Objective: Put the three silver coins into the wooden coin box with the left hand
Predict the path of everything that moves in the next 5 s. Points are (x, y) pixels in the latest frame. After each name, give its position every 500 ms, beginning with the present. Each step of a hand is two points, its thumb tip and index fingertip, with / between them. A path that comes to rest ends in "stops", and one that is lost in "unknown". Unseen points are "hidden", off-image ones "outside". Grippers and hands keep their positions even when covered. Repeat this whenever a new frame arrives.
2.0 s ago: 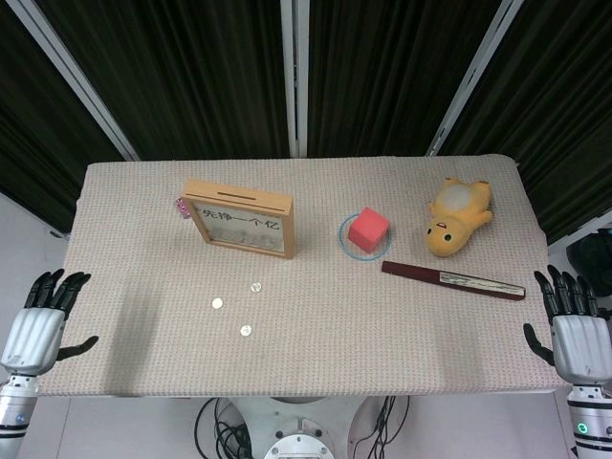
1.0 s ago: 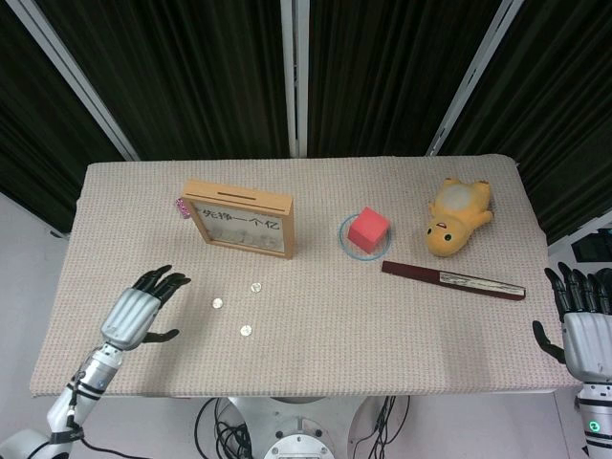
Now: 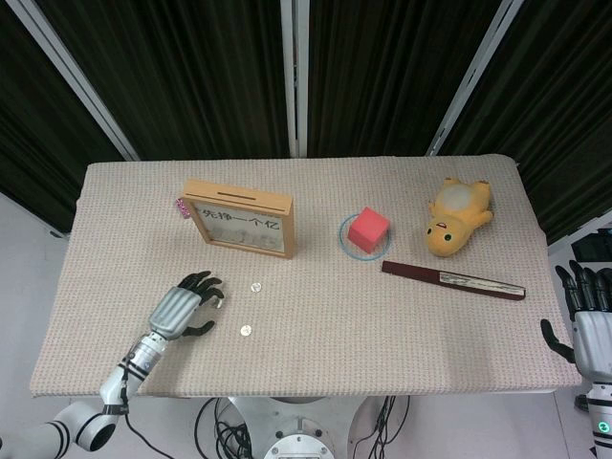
silver coin: (217, 303) (217, 303) (217, 303) (217, 303) (217, 303) (217, 303) (217, 303) (217, 300) (218, 299) (219, 296) (161, 248)
left robot hand: (214, 322)/(223, 297) (211, 320)/(218, 303) (213, 317)/(219, 303) (214, 313)/(220, 304) (216, 310)/(220, 305) (217, 310)/(221, 304) (219, 307)/(221, 302) (217, 303)/(218, 295) (219, 300)/(218, 296) (217, 297)/(217, 294) (157, 251)/(156, 247)

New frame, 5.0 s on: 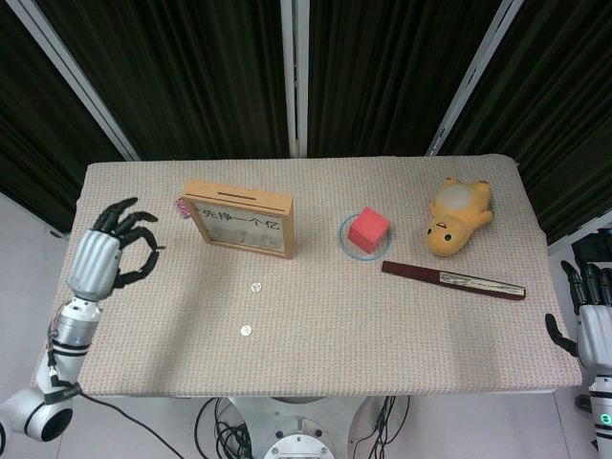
silver coin: (161, 248) (191, 176) (227, 187) (233, 194) (235, 196) (235, 196) (247, 237) stops
left robot hand: (157, 251)/(156, 247) (187, 179)/(185, 174) (225, 189)/(224, 185) (231, 196)/(230, 191) (233, 197)/(232, 192) (234, 198)/(235, 191) (228, 223)/(236, 200) (223, 290)/(235, 267) (234, 306)/(242, 283) (246, 303)/(254, 282) (251, 300)/(257, 284)
right robot hand: (548, 315)/(562, 262) (550, 315)/(565, 262) (553, 314)/(569, 261) (553, 314)/(570, 261) (554, 314)/(571, 261) (554, 313)/(570, 261) (552, 314)/(568, 261) (551, 316)/(567, 263) (557, 319)/(575, 267) (553, 319)/(568, 266) (546, 319)/(561, 268)

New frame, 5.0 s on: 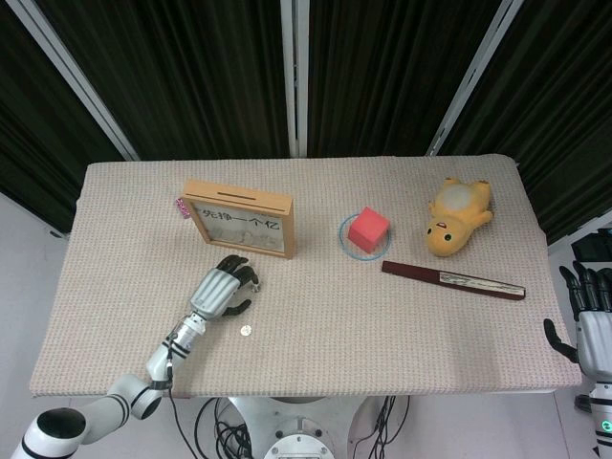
silver coin: (255, 287) (255, 287) (255, 287) (255, 287) (255, 287) (255, 287) (254, 287) (254, 287) (255, 286) (229, 279) (199, 224)
left robot hand: (251, 300)/(257, 284) (251, 296)/(257, 284) (251, 295)/(258, 284) (252, 294)/(259, 284) (254, 292)/(260, 284) (255, 291)/(260, 283) (255, 290)/(258, 282) (254, 291)/(256, 284) (255, 288)/(256, 283) (229, 281)/(229, 277) (196, 227)/(196, 222)

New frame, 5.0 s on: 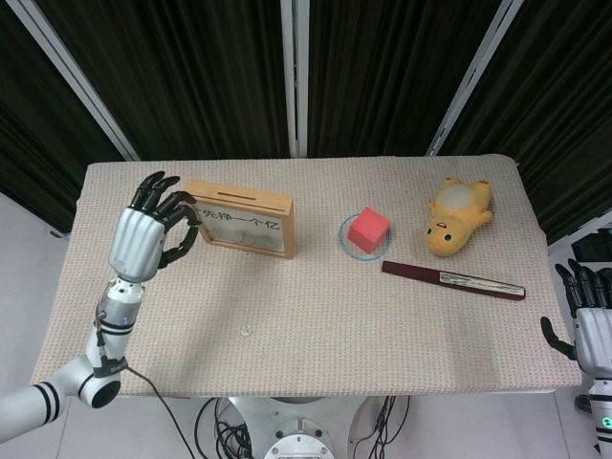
silver coin: (199, 224) (236, 183) (240, 191) (241, 195) hidden hidden hidden hidden hidden hidden hidden
left robot hand: (196, 227)/(196, 222) (234, 185)/(235, 180) (238, 193)/(238, 188) (239, 197)/(239, 192) (240, 200)/(247, 178) (244, 209)/(254, 180) (219, 292)/(231, 260) (217, 332)/(230, 304) (233, 344)/(245, 322) (236, 344)/(247, 329) (238, 341)/(246, 330)
right robot hand: (543, 317)/(557, 265) (549, 317)/(563, 264) (551, 317)/(566, 264) (552, 316)/(567, 263) (552, 316)/(568, 263) (554, 316)/(570, 263) (550, 315)/(565, 262) (552, 319)/(567, 266) (545, 320)/(559, 267) stops

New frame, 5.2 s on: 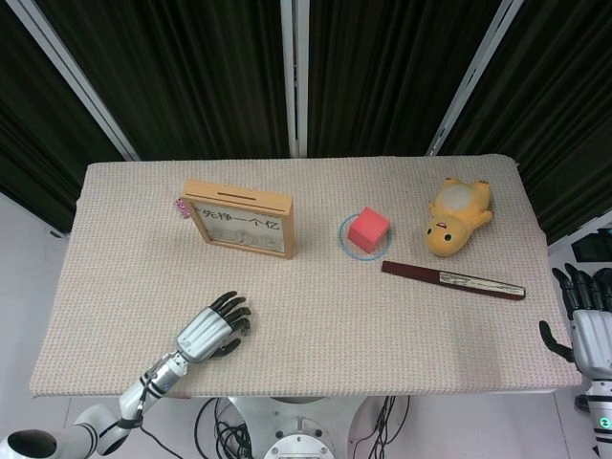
silver coin: (246, 330) (246, 330) (246, 330) (246, 330) (246, 330) (246, 330) (246, 330) (246, 330) (246, 330) (246, 330) (230, 303)
left robot hand: (240, 339)/(247, 330) (240, 339)/(248, 330) (238, 339)/(247, 330) (238, 338)/(247, 329) (240, 337)/(248, 329) (243, 336)/(250, 328) (245, 334)/(251, 328) (245, 334)/(250, 327) (245, 333)/(249, 326) (246, 332)/(249, 326) (228, 304)/(230, 300)

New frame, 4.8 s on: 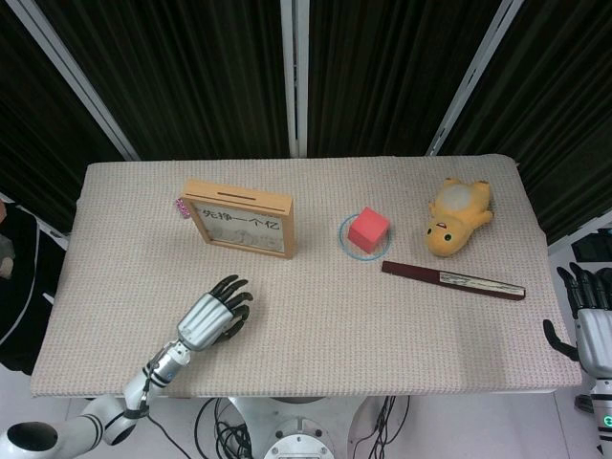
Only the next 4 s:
silver coin: (243, 321) (209, 275) (211, 204) (232, 184) (233, 193) (235, 197) hidden hidden hidden
left robot hand: (243, 322)/(245, 317) (207, 277)/(208, 273) (209, 206)/(210, 201) (229, 185)/(230, 181) (230, 194)/(231, 190) (233, 198)/(234, 190) (234, 199)/(236, 174) (173, 255)/(177, 215) (114, 317)/(114, 270)
right robot hand: (545, 320)/(558, 268) (545, 317)/(558, 265) (542, 317)/(556, 263) (549, 317)/(562, 263) (548, 317)/(562, 263) (549, 316)/(563, 263) (550, 316)/(564, 263) (539, 315)/(550, 262) (527, 315)/(535, 263)

